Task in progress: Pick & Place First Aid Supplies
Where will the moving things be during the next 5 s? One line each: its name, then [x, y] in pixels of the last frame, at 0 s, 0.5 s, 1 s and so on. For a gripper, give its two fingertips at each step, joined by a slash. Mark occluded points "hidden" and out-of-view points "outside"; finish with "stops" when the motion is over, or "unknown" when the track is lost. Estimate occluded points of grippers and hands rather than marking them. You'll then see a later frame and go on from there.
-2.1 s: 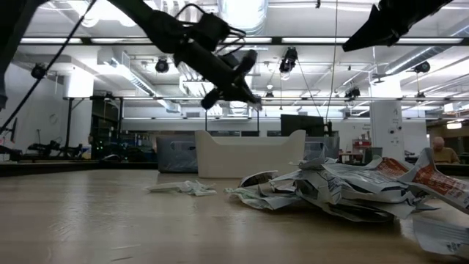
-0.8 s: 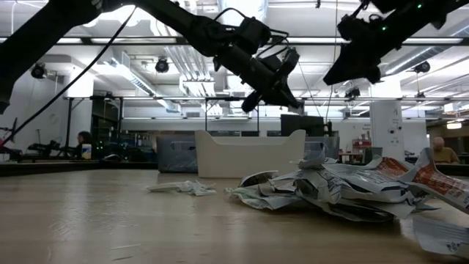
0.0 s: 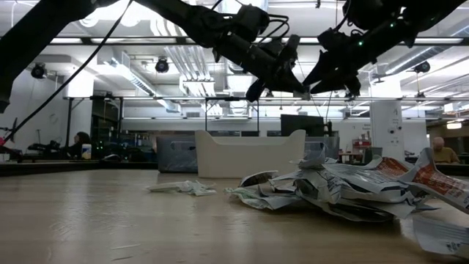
small gray square packet: [301, 92] [303, 93] [304, 93] [309, 99] [302, 122] hidden hidden hidden hidden hidden hidden
robot's left gripper: [300, 87]/[300, 87] [302, 86]/[302, 86] [303, 84]/[303, 84] [290, 95]/[296, 90] [255, 105]/[261, 100] [243, 88]/[249, 81] [224, 66]/[227, 57] [220, 69]/[223, 58] [219, 53]/[221, 39] [212, 48]/[212, 33] [174, 27]/[170, 10]
robot's right gripper: [303, 85]/[309, 93] [303, 88]/[308, 92] [306, 91]/[306, 91] [311, 95]/[311, 95] [309, 123]/[309, 123] [302, 145]/[302, 145] [296, 148]/[297, 148] [307, 127]/[309, 127] [335, 64]/[335, 67] [414, 82]/[415, 88] [427, 125]/[428, 128]

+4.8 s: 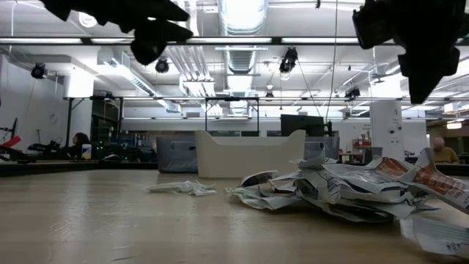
small white packet: hidden hidden hidden hidden [379, 114] hidden hidden hidden [303, 78] [305, 121] hidden
robot's left gripper: [191, 32]/[189, 16] [156, 22]/[151, 7] [145, 22]/[139, 7] [144, 23]/[139, 7] [146, 35]/[142, 19] [149, 48]/[146, 34] [153, 51]/[150, 37] [155, 49]/[152, 34] [158, 55]/[158, 42] [157, 46]/[156, 35] [143, 26]/[142, 15]
robot's right gripper: [417, 96]/[418, 103] [438, 161]/[438, 161] [444, 183]/[444, 181] [439, 200]/[439, 198] [413, 146]/[413, 146] outside outside [305, 27]/[305, 27] [303, 80]/[303, 80] [305, 123]/[305, 123] [310, 148]/[310, 148]

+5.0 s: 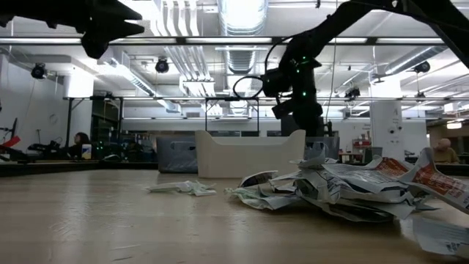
robot's left gripper: [143, 26]/[142, 15] [137, 39]/[137, 29] [136, 43]/[135, 33] [136, 43]/[135, 34] [135, 55]/[134, 47] [134, 61]/[133, 53] stops
robot's right gripper: [310, 148]/[310, 148] [308, 148]/[308, 148] [308, 147]/[308, 147] [310, 113]/[311, 114] [329, 59]/[327, 66] [386, 49]/[380, 61] [422, 106]/[418, 113] [400, 96]/[399, 106] [404, 144]/[403, 148] [411, 194]/[410, 195] [409, 205]/[409, 205]

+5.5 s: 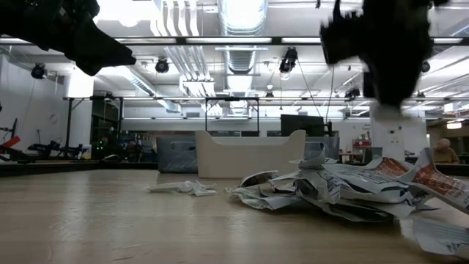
small white packet: [389, 114] [304, 27] [296, 59] [295, 100] [301, 132] hidden hidden hidden hidden hidden hidden
robot's right gripper: [387, 121]/[387, 121] [300, 25]/[300, 25] [300, 61]/[300, 61] [297, 97]/[297, 97] [301, 137]/[301, 137] [301, 150]/[301, 150] [300, 146]/[303, 145] [292, 85]/[295, 88] [295, 28]/[294, 35] [276, 69]/[274, 73] [276, 128]/[268, 133]

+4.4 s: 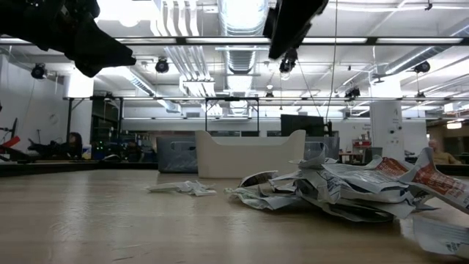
curved white printed packet: [259, 179] [259, 179] [259, 179] [259, 181] [258, 185] [255, 180] [244, 146] [245, 93] [245, 41] [266, 62] [291, 103]
robot's right gripper: [276, 53]/[275, 57] [280, 117]/[273, 123] [255, 148]/[248, 152] [263, 185]/[255, 185] [257, 200]/[253, 198] [256, 209]/[255, 209] [247, 134]/[247, 134] outside [237, 17]/[237, 17] [273, 48]/[273, 48] [293, 101]/[293, 101]

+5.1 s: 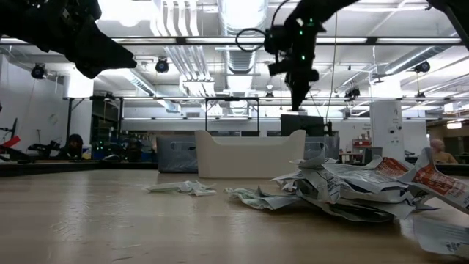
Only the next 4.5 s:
curved white printed packet: [296, 111] [295, 132] hidden hidden hidden hidden hidden hidden hidden hidden
robot's right gripper: [294, 111]/[294, 111] [294, 140]/[294, 140] [297, 153]/[297, 153] [295, 152]/[295, 152] [299, 136]/[299, 136] [305, 65]/[303, 76] [308, 53]/[310, 63] [318, 118]/[320, 124] [295, 141]/[300, 149] [269, 139]/[278, 146]

